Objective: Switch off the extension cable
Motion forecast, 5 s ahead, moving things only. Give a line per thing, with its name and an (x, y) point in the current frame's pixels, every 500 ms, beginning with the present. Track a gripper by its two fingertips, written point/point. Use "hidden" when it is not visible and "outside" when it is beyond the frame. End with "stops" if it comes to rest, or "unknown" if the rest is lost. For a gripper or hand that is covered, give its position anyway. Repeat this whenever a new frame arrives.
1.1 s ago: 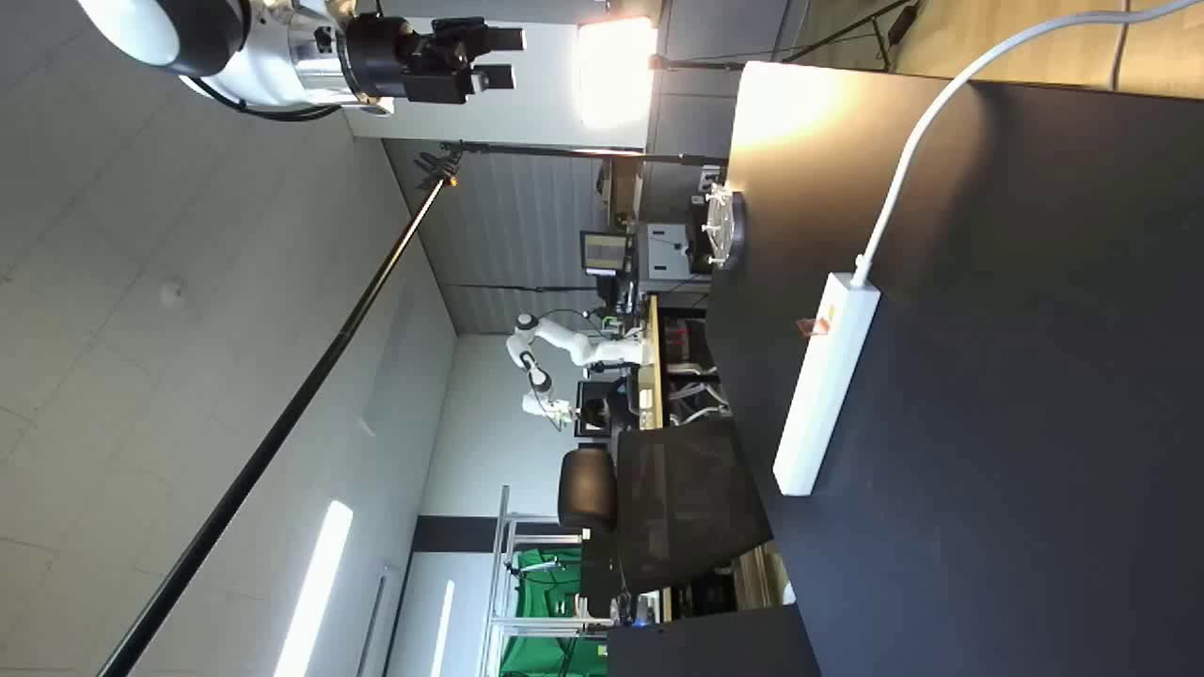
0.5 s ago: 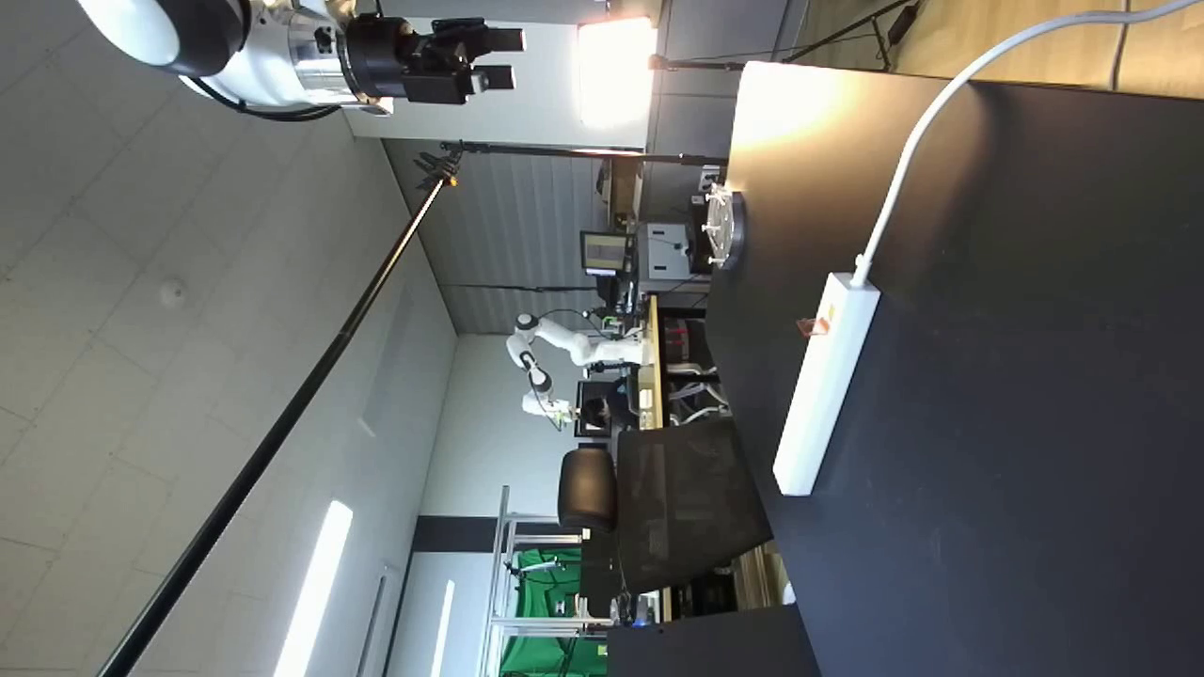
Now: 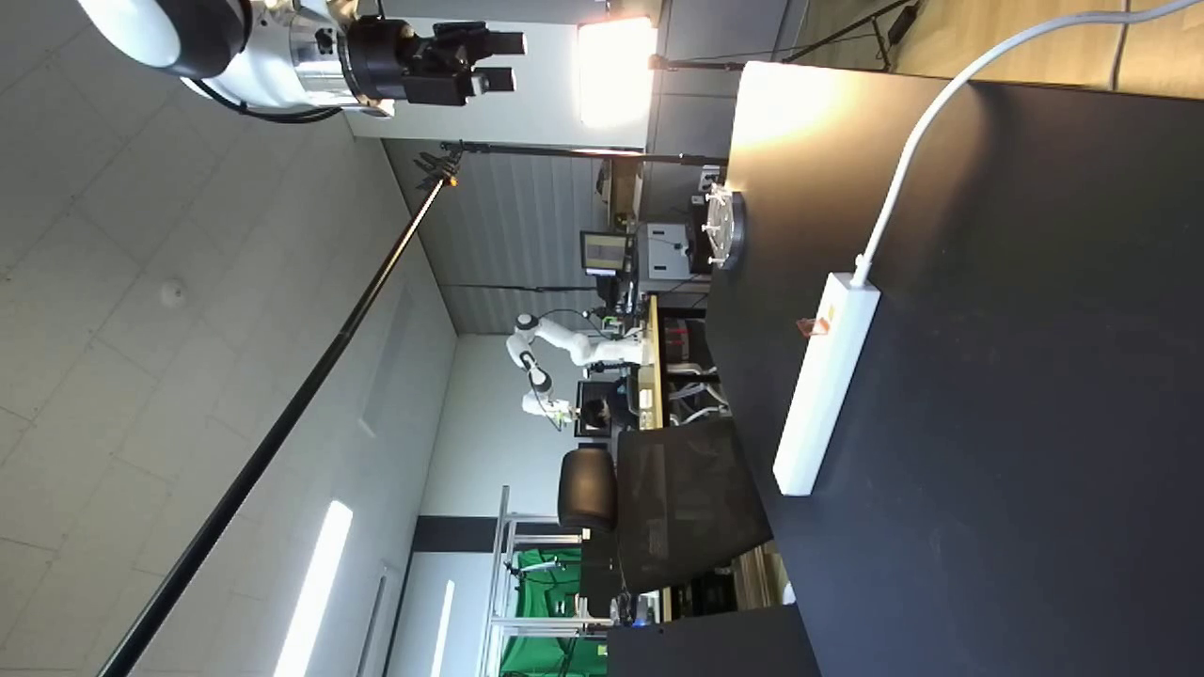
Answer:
black two-finger gripper: (525, 43)/(514, 79) (589, 138)/(582, 161) (653, 233)/(651, 243) (669, 247)/(669, 251) (671, 250)/(671, 254) (695, 276)/(696, 280) (731, 303)/(733, 306) (766, 317)/(768, 319) (790, 322)/(792, 324) (800, 314)/(802, 316) (810, 307)/(812, 309)

